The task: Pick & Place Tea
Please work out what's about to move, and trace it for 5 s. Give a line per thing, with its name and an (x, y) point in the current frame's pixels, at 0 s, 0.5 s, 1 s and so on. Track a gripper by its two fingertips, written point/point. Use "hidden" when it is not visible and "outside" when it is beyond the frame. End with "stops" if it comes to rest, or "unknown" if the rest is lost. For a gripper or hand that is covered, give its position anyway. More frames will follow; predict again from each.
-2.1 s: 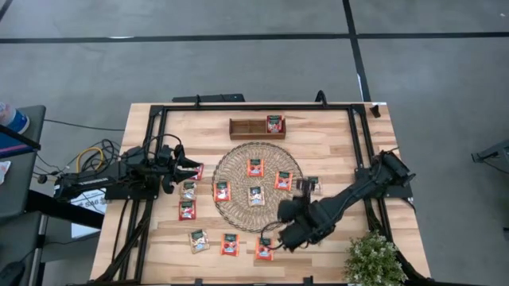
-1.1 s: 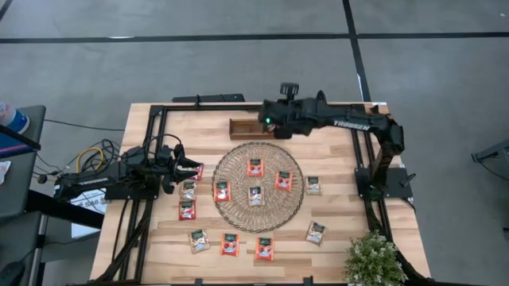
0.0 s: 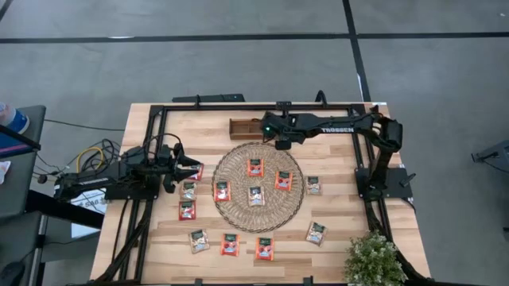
robot's right gripper: (278, 121)/(278, 121) (278, 119)/(278, 119) (277, 124)/(277, 124) (275, 119)/(275, 119) (278, 121)/(278, 121) (278, 123)/(278, 123) (279, 124)/(279, 124) (279, 124)/(279, 124) (280, 121)/(277, 115) (280, 112)/(277, 105) (289, 131)/(290, 123)

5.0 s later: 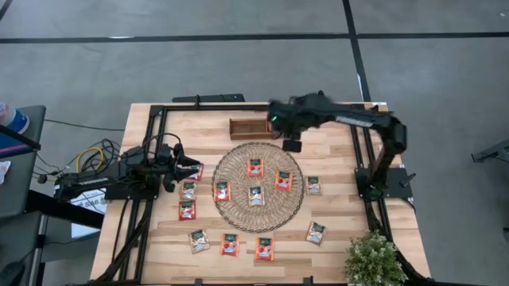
robot's left gripper: (200, 164)/(198, 171) (200, 164)/(198, 171) (199, 156)/(198, 163) (196, 150)/(195, 156) (204, 153)/(204, 158) (208, 153)/(211, 160) (201, 163)/(203, 171) (198, 159)/(199, 167) (197, 157)/(198, 165) stops
robot's right gripper: (289, 131)/(290, 123) (310, 112)/(314, 105) (313, 140)/(316, 135) (333, 146)/(334, 141) (335, 152)/(335, 146) (338, 149)/(338, 142) stops

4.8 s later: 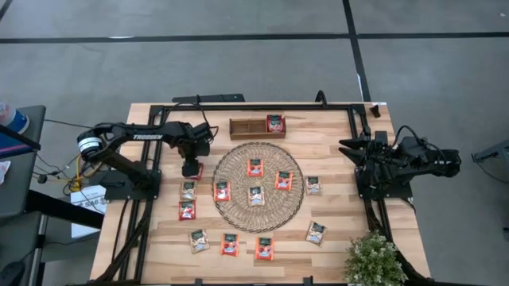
red tea bag: (194, 171) (195, 170) (195, 169) (197, 167) (199, 159) (203, 147) (208, 139) (216, 145) (223, 150) stops
robot's left gripper: (196, 158)/(196, 165) (198, 159)/(196, 164) (196, 161)/(196, 165) (196, 163)/(196, 163) (200, 156)/(200, 156) (202, 143)/(202, 143) (205, 133)/(205, 133) (218, 133)/(218, 133) (221, 143)/(221, 143) stops
robot's right gripper: (339, 149)/(339, 142) (339, 149)/(339, 142) (339, 148)/(339, 142) (339, 149)/(339, 142) (339, 148)/(339, 142) (339, 148)/(339, 142) (342, 145)/(341, 139) (335, 140)/(335, 135) (295, 146)/(296, 141) (255, 148)/(257, 138) (236, 147)/(238, 137)

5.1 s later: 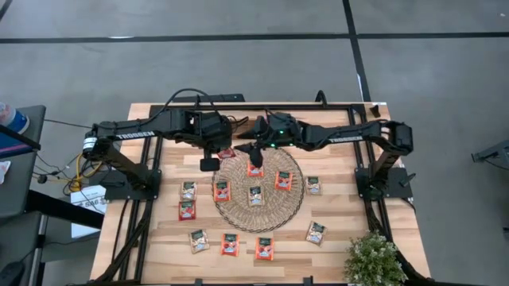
red tea bag: (226, 152) (227, 152) (231, 152) (232, 151) (233, 151) (233, 150) (234, 147) (248, 126) (268, 113) (272, 118) (274, 122)
robot's left gripper: (221, 146)/(221, 146) (222, 146)/(222, 146) (225, 146)/(225, 146) (227, 145)/(227, 145) (228, 145)/(228, 145) (228, 143)/(228, 143) (228, 138)/(228, 144) (213, 135)/(214, 144) (219, 136)/(221, 144) (219, 149)/(221, 156) (219, 149)/(221, 155)
robot's right gripper: (234, 148)/(236, 138) (230, 150)/(231, 140) (230, 150)/(231, 141) (230, 148)/(231, 142) (231, 145)/(231, 145) (231, 143)/(231, 143) (231, 141)/(231, 141) (246, 121)/(246, 121) (275, 103)/(275, 103) (271, 113)/(271, 113) (275, 111)/(275, 111)

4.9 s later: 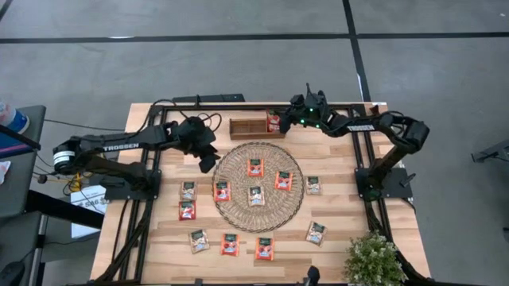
robot's left gripper: (219, 150)/(221, 156) (221, 147)/(223, 152) (221, 146)/(223, 151) (222, 148)/(223, 153) (222, 148)/(223, 153) (222, 148)/(223, 153) (222, 148)/(223, 154) (220, 157)/(221, 162) (200, 183)/(203, 189) (196, 190)/(199, 195) (183, 197)/(185, 203)
robot's right gripper: (274, 111)/(274, 111) (277, 112)/(277, 112) (276, 116)/(276, 116) (273, 116)/(273, 116) (274, 117)/(274, 117) (274, 118)/(275, 118) (273, 116)/(276, 113) (282, 122)/(284, 117) (302, 142)/(302, 136) (328, 151)/(327, 145) (332, 159)/(330, 153)

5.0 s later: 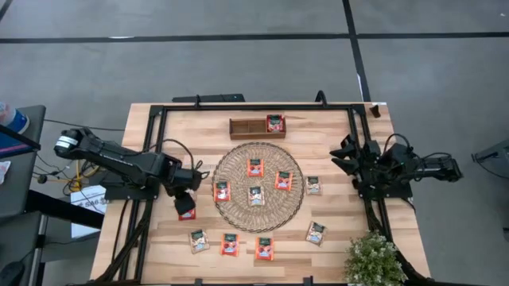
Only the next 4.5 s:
robot's left gripper: (183, 197)/(185, 203) (182, 205)/(184, 212) (185, 199)/(188, 206) (178, 203)/(182, 209) (176, 203)/(180, 208) (177, 199)/(182, 203) (179, 201)/(184, 207) (179, 203)/(182, 207) (180, 206)/(180, 206) (177, 207)/(177, 207)

